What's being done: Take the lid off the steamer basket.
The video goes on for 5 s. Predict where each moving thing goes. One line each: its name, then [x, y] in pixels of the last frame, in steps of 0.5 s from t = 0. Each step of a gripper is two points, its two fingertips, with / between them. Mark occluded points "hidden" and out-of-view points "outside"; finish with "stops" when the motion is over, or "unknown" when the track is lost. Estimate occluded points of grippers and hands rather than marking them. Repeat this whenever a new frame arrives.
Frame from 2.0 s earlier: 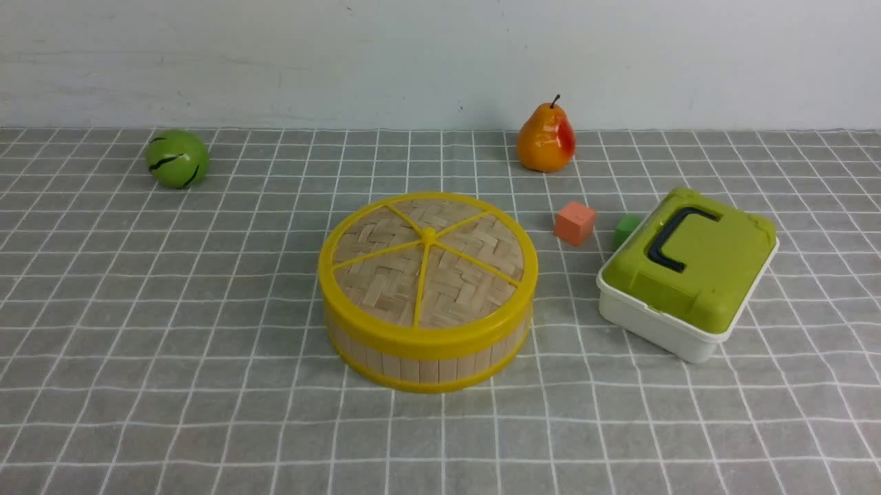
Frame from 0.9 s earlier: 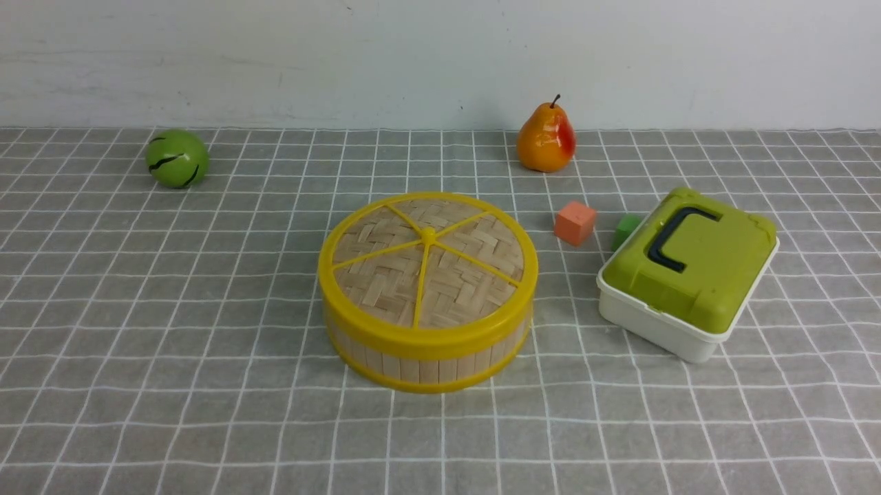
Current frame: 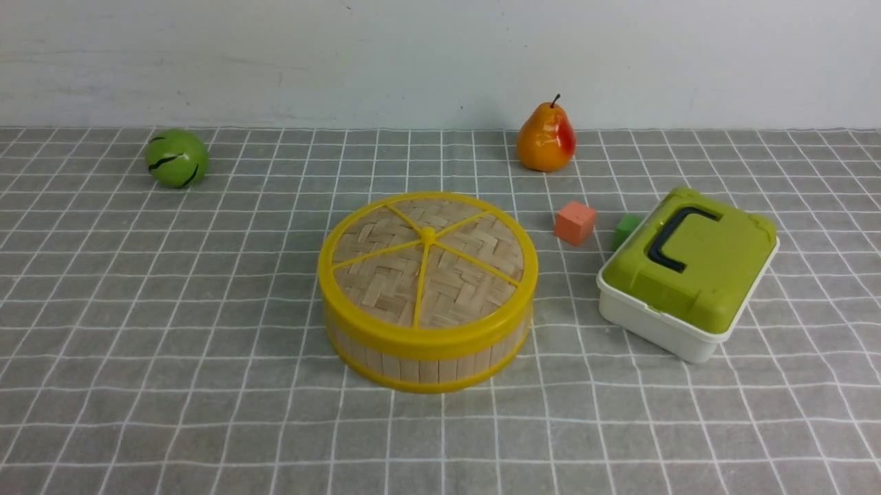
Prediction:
yellow-rimmed woven bamboo steamer lid: [428, 271] [428, 271] [428, 271] [428, 271] [428, 271] [428, 271] [428, 271] [388, 133] [139, 104] [191, 298] [215, 309]
robot's left gripper: outside outside [248, 139]/[248, 139] [416, 151]/[430, 152] [403, 220]/[447, 236] [417, 236]/[448, 247] [421, 235]/[433, 238] [374, 86]/[389, 89] [129, 60]/[146, 61] [182, 260]/[195, 259] [201, 271]/[227, 268]

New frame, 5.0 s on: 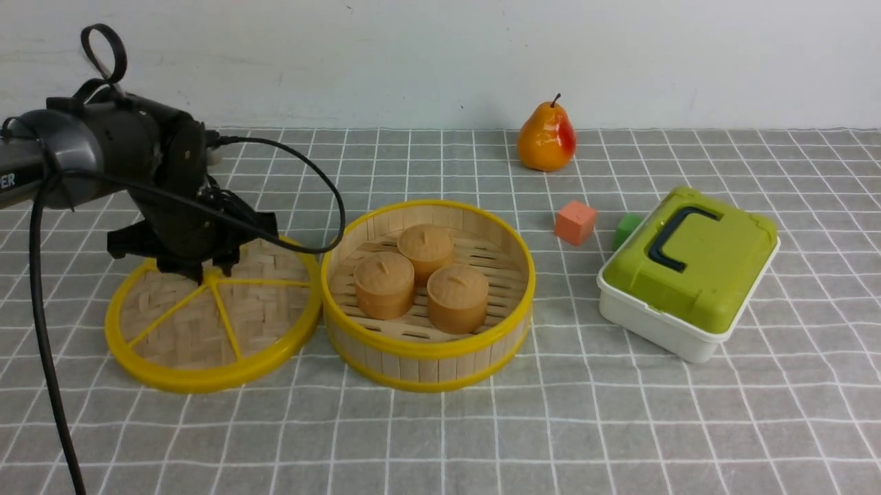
robot's left gripper: [201, 271]/[227, 268] outside [18, 199]/[18, 199] [83, 450]/[83, 450] [12, 439]/[12, 439] outside outside stops

